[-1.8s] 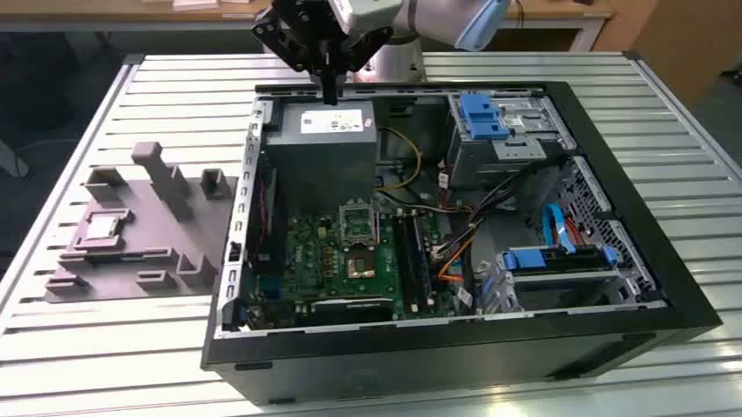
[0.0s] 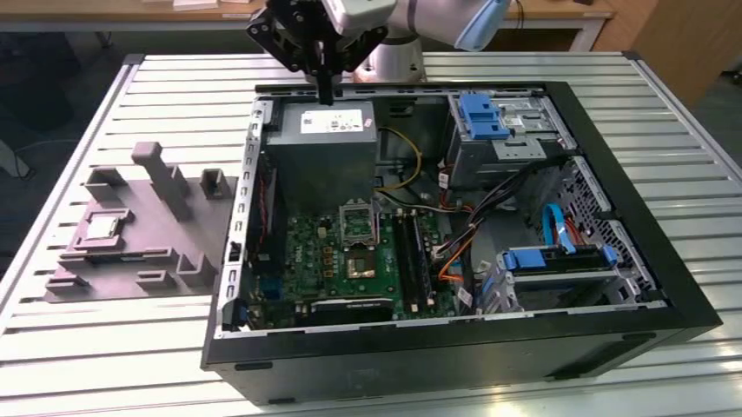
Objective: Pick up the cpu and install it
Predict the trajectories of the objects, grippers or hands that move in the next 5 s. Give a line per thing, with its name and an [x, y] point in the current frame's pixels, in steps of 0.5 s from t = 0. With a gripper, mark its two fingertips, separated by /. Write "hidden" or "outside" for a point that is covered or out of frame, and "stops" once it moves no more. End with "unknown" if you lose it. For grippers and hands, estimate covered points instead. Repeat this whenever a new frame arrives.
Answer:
gripper: [329, 103]/[328, 103] [328, 103]/[327, 103] [327, 104]/[326, 104] [327, 104]/[326, 104] [326, 104]/[326, 104] [325, 104]/[324, 104] [324, 104]/[324, 104] [316, 106]/[315, 106] stops

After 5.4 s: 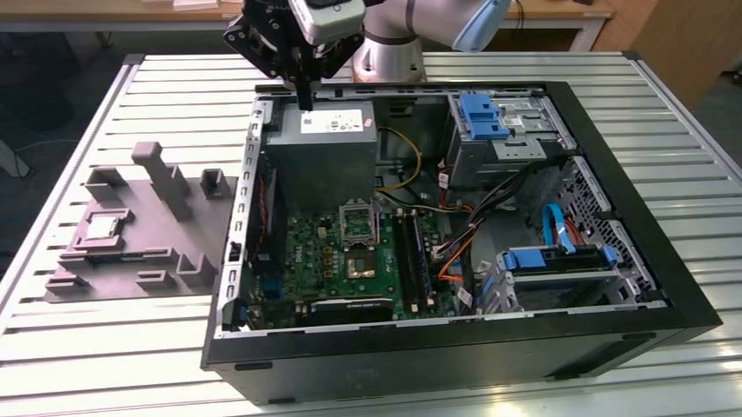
gripper: [309, 109]/[308, 109] [307, 109]/[307, 109] [305, 110]/[304, 110] [301, 110]/[300, 110] [297, 110]/[297, 110] [293, 110]/[292, 110] [289, 111]/[288, 111] [286, 111]/[285, 111] [283, 111]/[282, 111] stops

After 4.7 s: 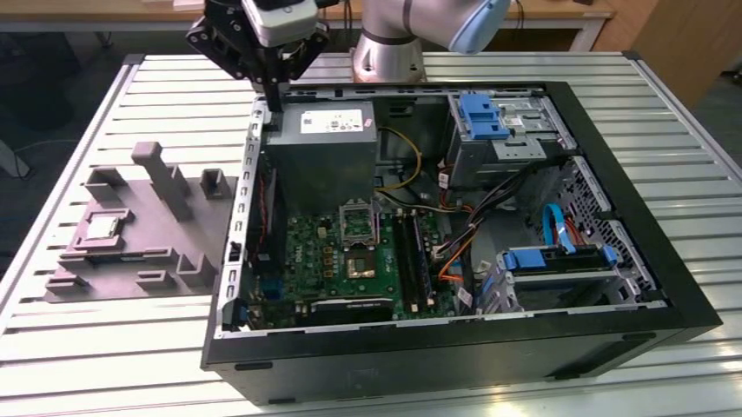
gripper: [279, 112]/[279, 112] [277, 112]/[276, 112] [274, 112]/[273, 112] [271, 112]/[270, 112] [270, 112]/[269, 112] stops

